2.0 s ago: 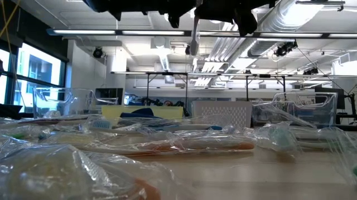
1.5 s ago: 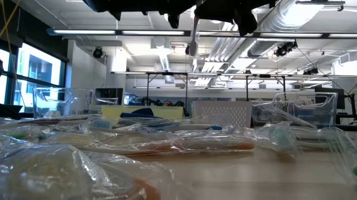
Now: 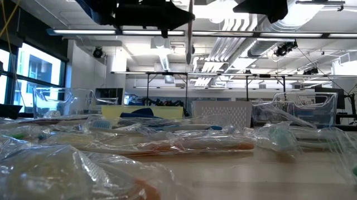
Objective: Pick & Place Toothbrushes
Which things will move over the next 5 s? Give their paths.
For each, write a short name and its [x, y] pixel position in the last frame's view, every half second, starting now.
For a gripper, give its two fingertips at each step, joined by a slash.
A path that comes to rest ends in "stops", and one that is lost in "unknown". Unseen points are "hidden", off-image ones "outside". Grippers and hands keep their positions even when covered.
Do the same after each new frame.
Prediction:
orange and white toothbrush: [190, 31] [149, 25] [100, 43] [87, 70] [83, 89] [80, 103] [79, 108] [77, 117] stops
robot's left gripper: [194, 17]/[194, 16] [154, 16]/[155, 16] [112, 37]/[113, 37] [100, 65]/[101, 65] [99, 89]/[100, 89] [95, 104]/[96, 104] stops
robot's right gripper: outside/[235, 9] [242, 14]/[242, 24] [235, 9]/[236, 20] stops

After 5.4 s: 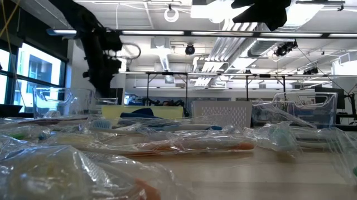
robot's left gripper: [104, 95]/[107, 96] [125, 48]/[126, 48] [146, 5]/[145, 5] outside outside outside outside stops
robot's right gripper: [234, 7]/[235, 19] [234, 7]/[235, 20] [234, 9]/[235, 21] [232, 16]/[234, 27] [225, 29]/[228, 38] [225, 27]/[228, 36] [220, 3]/[222, 15] [226, 27]/[230, 37] [216, 56]/[220, 61] [204, 67]/[209, 72] [207, 79]/[213, 83]

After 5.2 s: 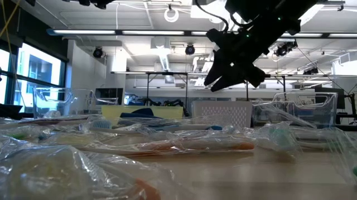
robot's right gripper: [207, 82]/[213, 87] [198, 66]/[200, 68] [206, 101]/[206, 101] [209, 105]/[213, 105] [209, 105]/[215, 105] [214, 112]/[221, 113] [208, 110]/[215, 111] [208, 110]/[215, 111] [206, 110]/[213, 111] [204, 109]/[211, 110] [208, 126]/[214, 125]

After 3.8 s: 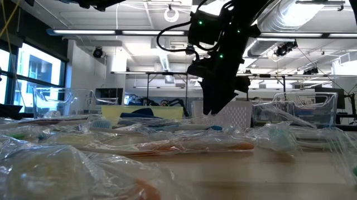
robot's right gripper: [208, 110]/[214, 111] [204, 108]/[210, 110] [207, 122]/[213, 122] [206, 127]/[213, 127] [206, 124]/[212, 124] [200, 115]/[207, 116] [196, 116]/[203, 117] [197, 125]/[204, 126] [197, 128]/[203, 128] [195, 129]/[204, 129] [194, 112]/[205, 113]

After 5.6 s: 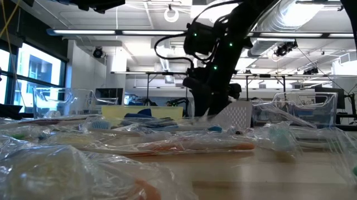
plastic-wrapped white toothbrush: [208, 129] [208, 129] [210, 129] [213, 104] [216, 79] [227, 67] [251, 73] [271, 80] [275, 89] [279, 114] [280, 123]
robot's right gripper: [199, 116]/[210, 117] [204, 125]/[215, 124] [211, 129]/[216, 128] [214, 128]/[215, 128] [210, 94]/[210, 94] [234, 56]/[234, 56] [263, 62]/[263, 62] [274, 81]/[274, 81] [277, 91]/[278, 91] [272, 93]/[280, 93] [264, 74]/[271, 76]

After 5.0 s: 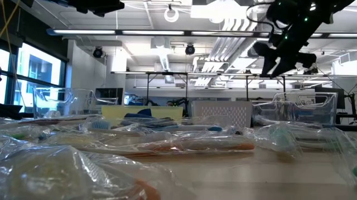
robot's right gripper: [264, 74]/[271, 76] [255, 56]/[259, 58] [244, 41]/[246, 43] [239, 30]/[240, 33] [224, 27]/[224, 30] [208, 24]/[208, 28] [207, 25]/[208, 29] [203, 23]/[203, 23] [202, 61]/[202, 61] [209, 91]/[209, 91] [203, 86]/[203, 86]

